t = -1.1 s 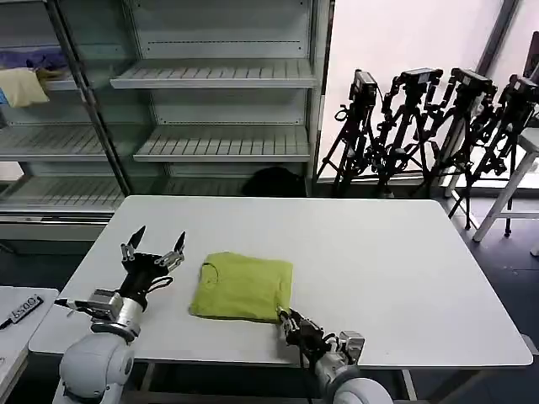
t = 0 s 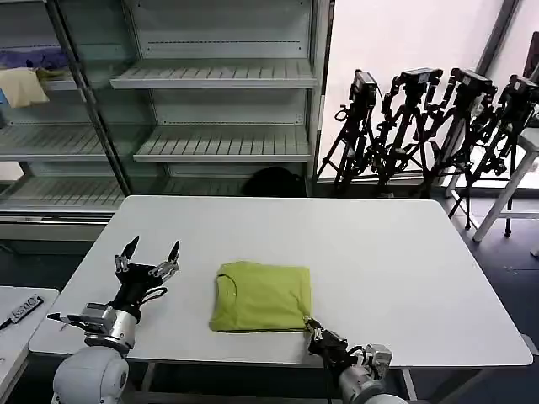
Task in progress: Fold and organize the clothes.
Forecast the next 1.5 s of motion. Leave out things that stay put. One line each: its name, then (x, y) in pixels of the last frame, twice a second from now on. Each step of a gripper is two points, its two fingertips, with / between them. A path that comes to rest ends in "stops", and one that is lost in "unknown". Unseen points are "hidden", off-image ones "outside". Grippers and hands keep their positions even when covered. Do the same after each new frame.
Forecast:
robot's left gripper: (140, 235)/(174, 239) (141, 237)/(175, 240) (143, 245)/(175, 247) (142, 247)/(173, 248)
robot's right gripper: (304, 312)/(304, 312) (302, 308)/(329, 309) (355, 286)/(385, 287) (393, 272)/(426, 270)

